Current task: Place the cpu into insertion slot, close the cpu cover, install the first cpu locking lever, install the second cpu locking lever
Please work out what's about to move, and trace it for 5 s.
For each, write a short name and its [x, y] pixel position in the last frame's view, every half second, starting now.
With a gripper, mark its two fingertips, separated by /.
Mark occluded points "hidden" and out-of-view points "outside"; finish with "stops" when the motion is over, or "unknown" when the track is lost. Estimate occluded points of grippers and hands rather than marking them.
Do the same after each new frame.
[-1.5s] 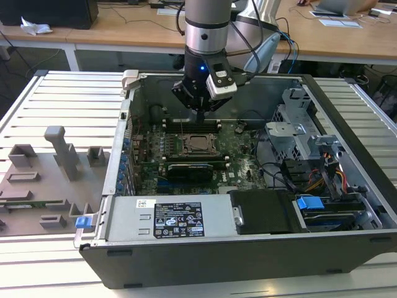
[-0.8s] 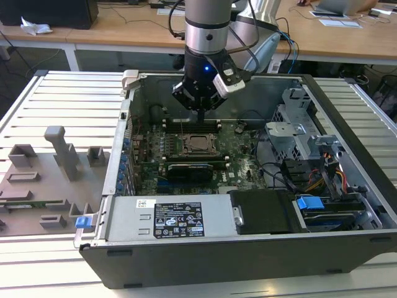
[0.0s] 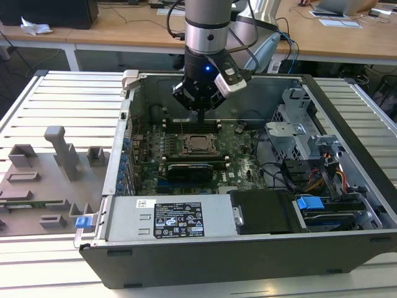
gripper: [200, 122]/[200, 122] [198, 122]/[198, 122] [193, 122]/[193, 122] [188, 122]/[187, 122] [183, 122]/[182, 122] [177, 122]/[177, 122] [172, 122]/[172, 122] [169, 122]/[168, 122] [165, 122]/[165, 122] [166, 119]/[165, 120] [168, 116]/[168, 116]

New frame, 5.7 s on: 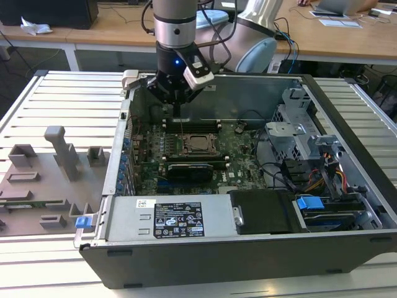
metal cpu locking lever: [182, 127] [183, 127] [188, 128] [195, 129] [195, 129] [195, 129] [195, 129] [195, 129] [195, 129] [196, 131] [197, 133]
gripper: [177, 116]/[176, 116] [181, 116]/[181, 116] [184, 116]/[184, 116] [185, 117]/[185, 117] [185, 118]/[185, 118] [185, 120]/[185, 120] [185, 123]/[185, 123] [188, 128]/[188, 128] [192, 129]/[192, 129] [197, 130]/[197, 130] [202, 132]/[201, 132]

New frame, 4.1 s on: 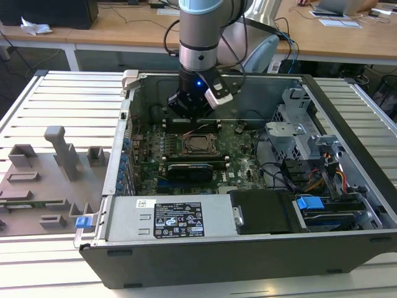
metal cpu locking lever: [195, 129] [196, 131] [197, 133] [197, 133] [198, 134] [198, 134] stops
gripper: [193, 129]/[193, 129] [198, 131]/[198, 131] [202, 132]/[202, 132] [203, 134]/[202, 134] [203, 134]/[203, 134] [204, 132]/[204, 132] [204, 139]/[204, 139] [205, 147]/[205, 147] [206, 152]/[206, 152] [206, 149]/[206, 149] [207, 142]/[207, 142]

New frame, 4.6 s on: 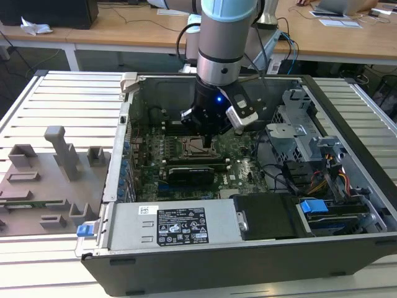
gripper: [207, 146]/[207, 146] [208, 141]/[207, 141] [208, 138]/[208, 138] [208, 136]/[208, 136] [208, 135]/[208, 135] [209, 132]/[209, 132] [209, 128]/[209, 128] stops

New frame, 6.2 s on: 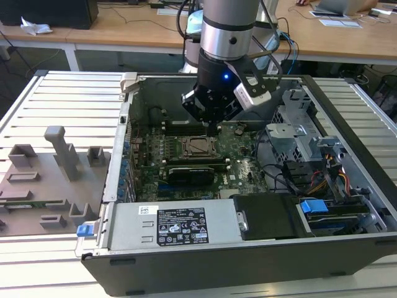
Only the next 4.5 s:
gripper: [211, 134]/[210, 134] [211, 137]/[210, 137] [210, 140]/[210, 140] [210, 144]/[210, 144] [210, 150]/[209, 150] [209, 150]/[208, 150] [206, 151]/[206, 151] [197, 155]/[196, 155] [190, 156]/[190, 156] [181, 157]/[181, 157]

